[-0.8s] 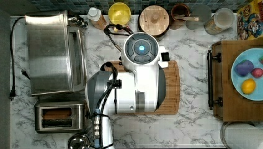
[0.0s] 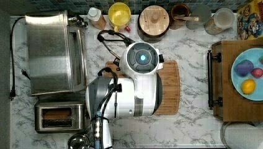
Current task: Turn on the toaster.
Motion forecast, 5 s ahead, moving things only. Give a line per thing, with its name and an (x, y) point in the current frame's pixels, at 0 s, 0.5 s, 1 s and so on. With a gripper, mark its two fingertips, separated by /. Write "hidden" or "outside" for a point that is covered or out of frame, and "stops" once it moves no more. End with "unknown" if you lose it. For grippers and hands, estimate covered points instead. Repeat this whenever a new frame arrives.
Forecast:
gripper: (130, 71)/(126, 69) (118, 85)/(114, 84) (104, 102)/(100, 102) (93, 111)/(89, 111) (90, 111)/(86, 112) (94, 114)/(90, 114) (94, 117)/(90, 117) (94, 115)/(91, 116) (96, 114)/(92, 114) stops

